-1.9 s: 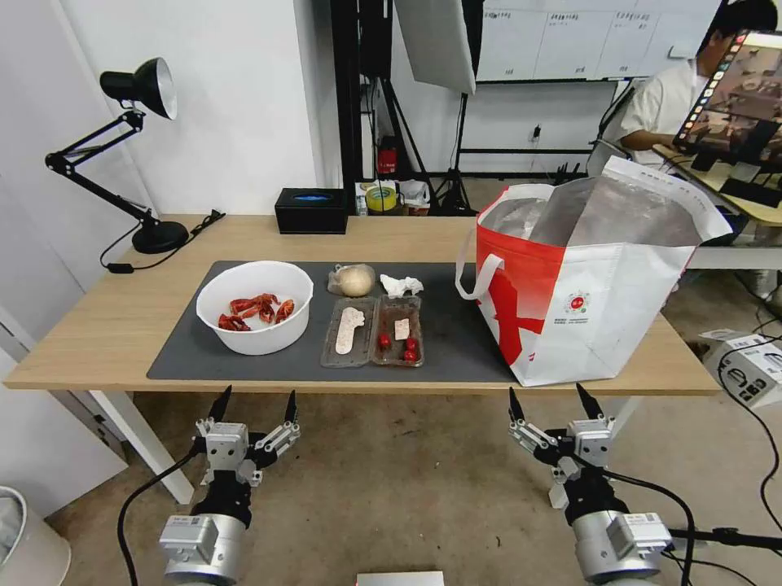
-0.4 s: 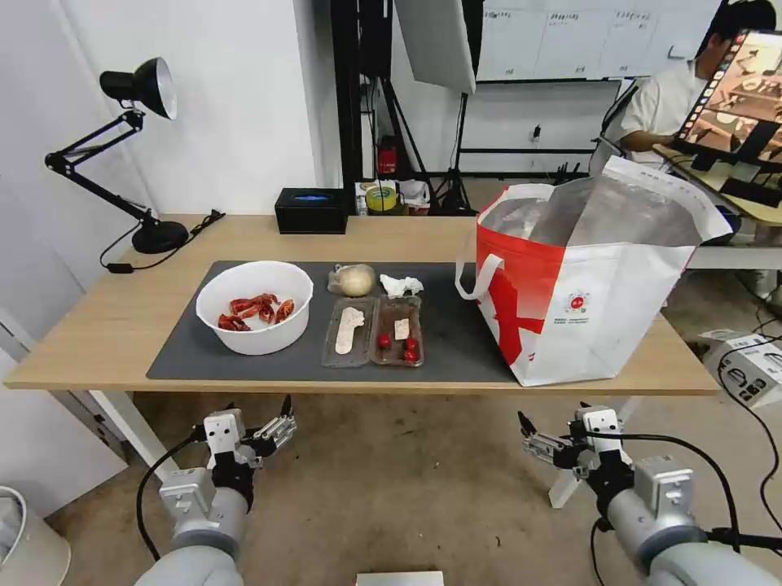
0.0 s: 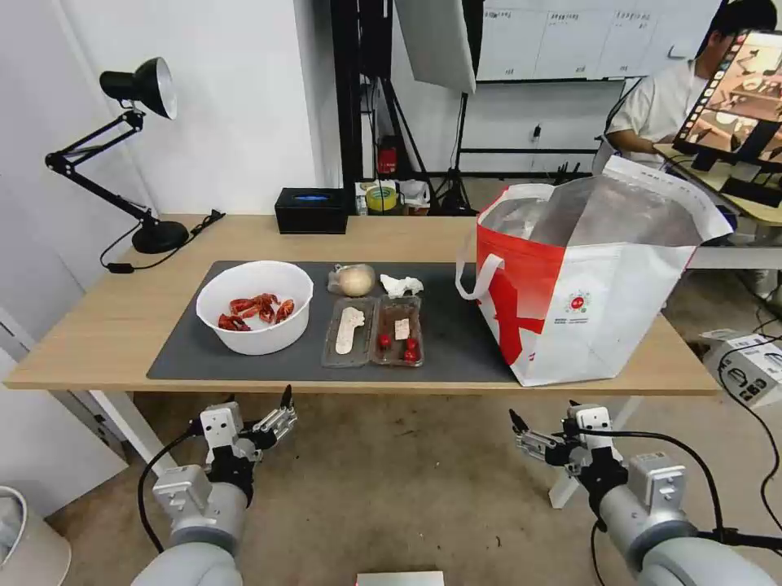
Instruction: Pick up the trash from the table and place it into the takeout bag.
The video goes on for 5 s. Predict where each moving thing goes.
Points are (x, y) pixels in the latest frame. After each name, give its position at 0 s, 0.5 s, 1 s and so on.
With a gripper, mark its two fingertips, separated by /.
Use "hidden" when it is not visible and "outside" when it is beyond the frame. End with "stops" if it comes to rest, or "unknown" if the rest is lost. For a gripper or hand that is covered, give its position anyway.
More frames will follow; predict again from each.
clear plastic clamshell food box: (373, 331) (373, 331) (373, 331) (373, 331) (373, 331) (373, 330) (373, 328) (374, 326) (384, 322) (396, 325) (399, 328)
robot's left gripper: (231, 400)/(290, 389) (256, 387)/(306, 367) (327, 391)/(356, 353) (356, 376)/(382, 337) (360, 374)/(387, 337) (357, 370)/(384, 333) (355, 367)/(380, 329) (349, 351)/(373, 313) (348, 333)/(371, 294) (371, 333)/(396, 295) (385, 324)/(419, 294)

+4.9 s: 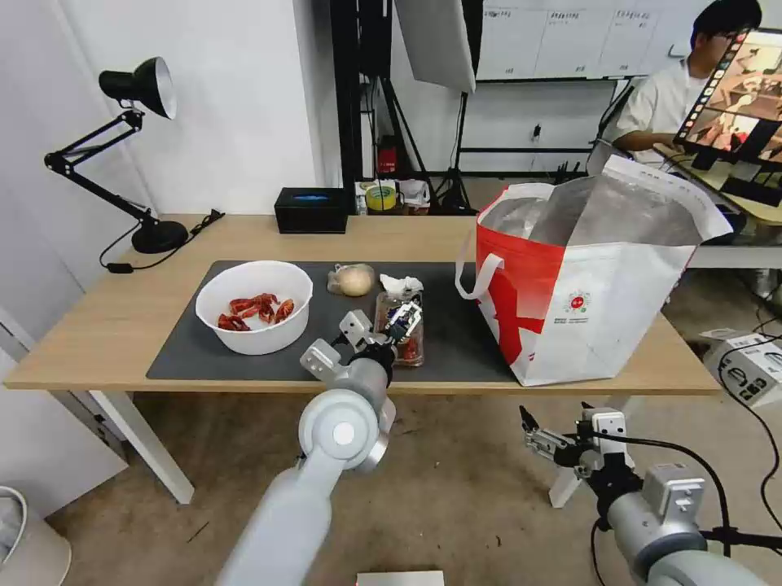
robot's left gripper: (388, 328)/(419, 295) (394, 312)/(430, 319) (393, 329)/(400, 333) (392, 338)/(392, 338) (391, 339)/(391, 339) (392, 338)/(392, 338) (389, 338)/(389, 338) (389, 339)/(389, 339) (390, 338)/(391, 339) (390, 338)/(390, 338) (380, 335)/(380, 335)
robot's right gripper: (585, 407)/(523, 410) (575, 404)/(516, 406) (540, 363)/(499, 351) (514, 323)/(486, 303) (464, 327)/(437, 304) (442, 330)/(410, 309) (422, 323)/(387, 303) (417, 325)/(381, 306) (415, 329)/(379, 310) (408, 332)/(376, 315) (401, 332)/(389, 325)

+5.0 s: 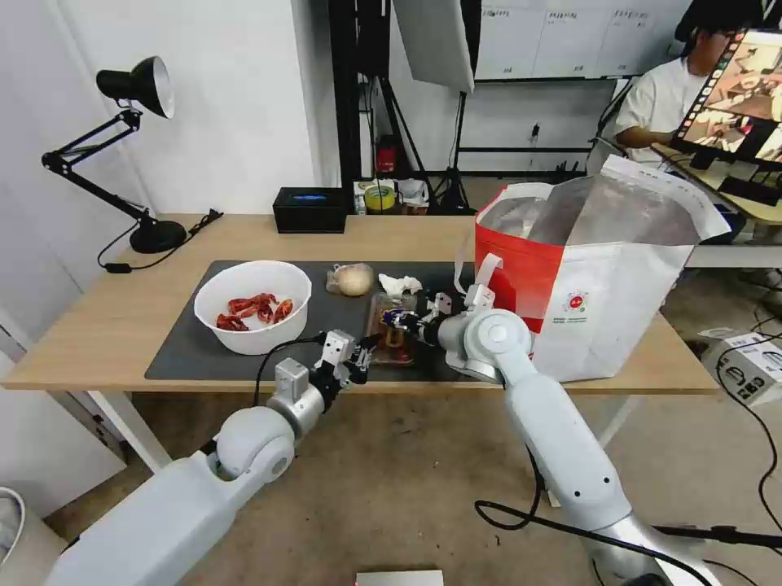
clear plastic clamshell food box: (391, 328) (392, 296) (394, 263) (444, 185) (583, 144) (609, 187) hidden hidden hidden hidden hidden
robot's left gripper: (380, 335)/(380, 335) (333, 336)/(333, 337) (295, 357)/(319, 361) (246, 380)/(297, 378) (250, 388)/(302, 385) (268, 386)/(319, 385) (268, 386)/(320, 385) (270, 385)/(321, 385) (265, 381)/(317, 381) (258, 378)/(310, 379) (232, 385)/(286, 390)
robot's right gripper: (401, 332)/(389, 325) (377, 308)/(377, 307) (395, 274)/(395, 274) (460, 166)/(460, 165) (631, 124)/(630, 124) (627, 187)/(627, 187) (616, 202)/(608, 199) (629, 201)/(594, 186) (584, 187)/(530, 184) (517, 295)/(462, 319) (524, 367)/(470, 382)

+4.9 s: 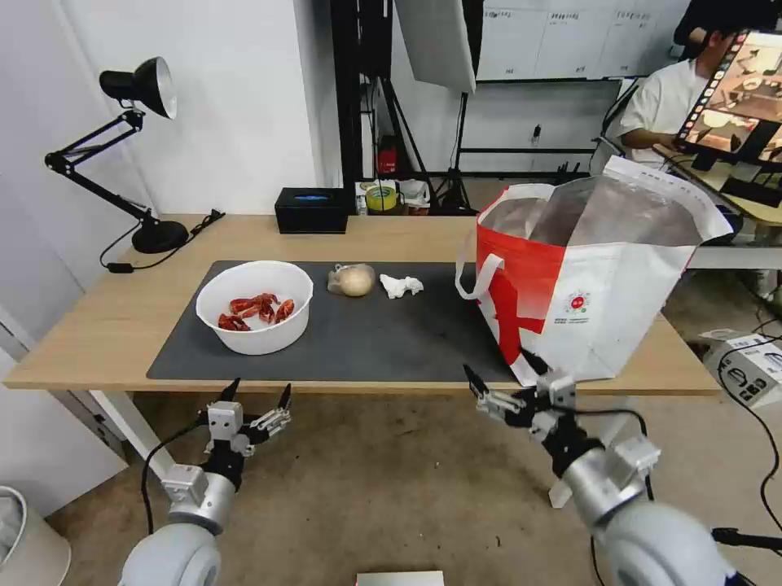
robot's left gripper: (236, 382)/(290, 387) (229, 393)/(283, 398) (236, 396)/(290, 400) (237, 394)/(290, 399) (244, 391)/(297, 397) (242, 392)/(295, 398) (241, 401)/(294, 406) (232, 408)/(286, 412) stops
robot's right gripper: (520, 354)/(467, 371) (521, 386)/(470, 397) (515, 386)/(464, 397) (509, 383)/(459, 394) (494, 353)/(445, 364) (460, 323)/(412, 333) (439, 309)/(393, 312) (426, 282)/(381, 284) (431, 276)/(388, 278) (424, 276)/(383, 280) (423, 280)/(383, 285)

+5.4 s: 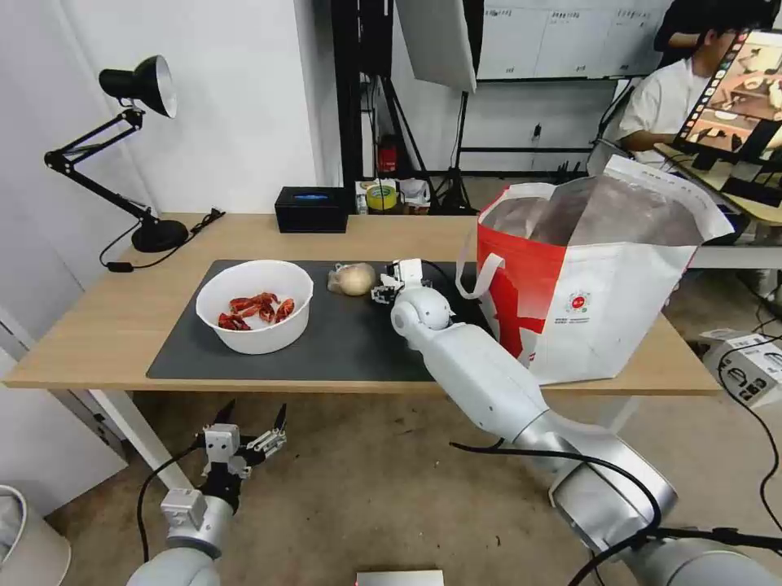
crumpled white tissue: (401, 286) (401, 286) hidden (426, 239) (475, 188) (541, 168) (581, 202) (561, 230) hidden hidden hidden
robot's left gripper: (232, 404)/(286, 406) (235, 404)/(288, 407) (235, 403)/(288, 405) (234, 401)/(287, 404) (231, 404)/(285, 406) (240, 403)/(294, 407) (249, 400)/(303, 405) (253, 401)/(307, 406) (250, 398)/(304, 401) (249, 397)/(303, 398) (238, 399)/(293, 400)
robot's right gripper: (420, 283)/(380, 288) (409, 285)/(389, 287) (400, 282)/(400, 282) (381, 265)/(380, 265) (418, 211)/(418, 211) (566, 166)/(566, 166) (597, 200)/(585, 198) (608, 217)/(563, 213) (583, 185)/(527, 181) (514, 242)/(463, 254) (493, 328)/(441, 350)

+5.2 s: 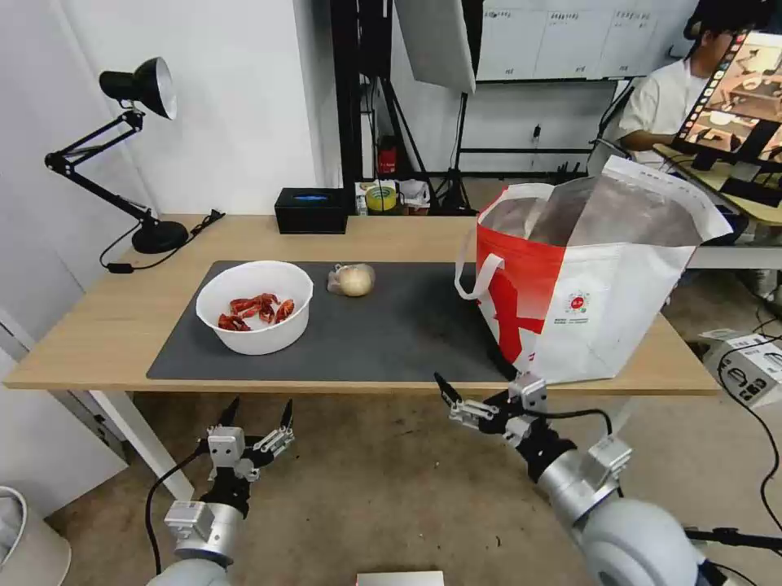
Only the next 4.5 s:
robot's left gripper: (237, 402)/(292, 402) (232, 404)/(287, 404) (234, 404)/(289, 405) (235, 406)/(291, 406) (233, 408)/(289, 408) (235, 408)/(291, 408) (234, 406)/(290, 407) (229, 407)/(284, 408) (218, 408)/(274, 407) (217, 405)/(272, 404)
robot's right gripper: (488, 357)/(437, 378) (499, 382)/(447, 399) (512, 391)/(457, 405) (519, 394)/(464, 406) (521, 395)/(466, 404) (524, 392)/(470, 400) (512, 379)/(460, 388) (435, 317)/(389, 333) (388, 263)/(345, 275) (368, 251)/(328, 264)

